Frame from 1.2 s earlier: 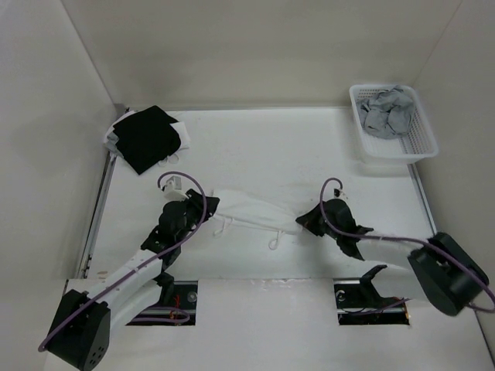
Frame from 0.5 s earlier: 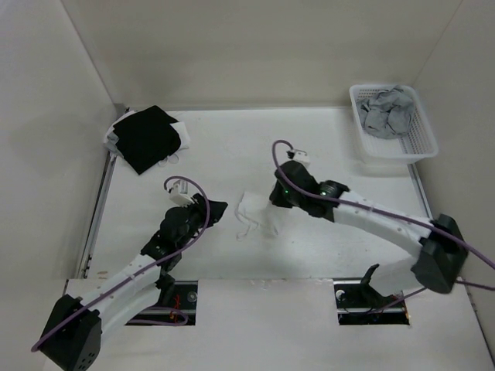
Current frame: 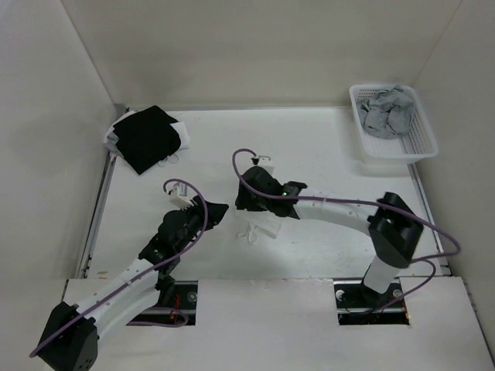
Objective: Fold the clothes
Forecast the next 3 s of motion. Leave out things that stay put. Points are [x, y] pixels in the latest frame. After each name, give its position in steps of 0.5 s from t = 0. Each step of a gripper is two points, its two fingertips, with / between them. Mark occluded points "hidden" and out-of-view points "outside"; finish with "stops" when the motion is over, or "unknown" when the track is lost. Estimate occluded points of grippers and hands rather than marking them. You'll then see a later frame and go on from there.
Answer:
robot's left gripper: [222, 207]/[227, 205] [255, 201]/[261, 200] [245, 202]/[251, 201] [227, 196]/[237, 193] [202, 210]/[215, 205] [199, 214]/[212, 208] [200, 216]/[215, 209]
robot's right gripper: [238, 201]/[250, 202] [276, 205]/[276, 205] [275, 203]/[275, 203] [284, 183]/[292, 187] [320, 199]/[331, 205] [315, 204]/[329, 209] [316, 204]/[329, 210]

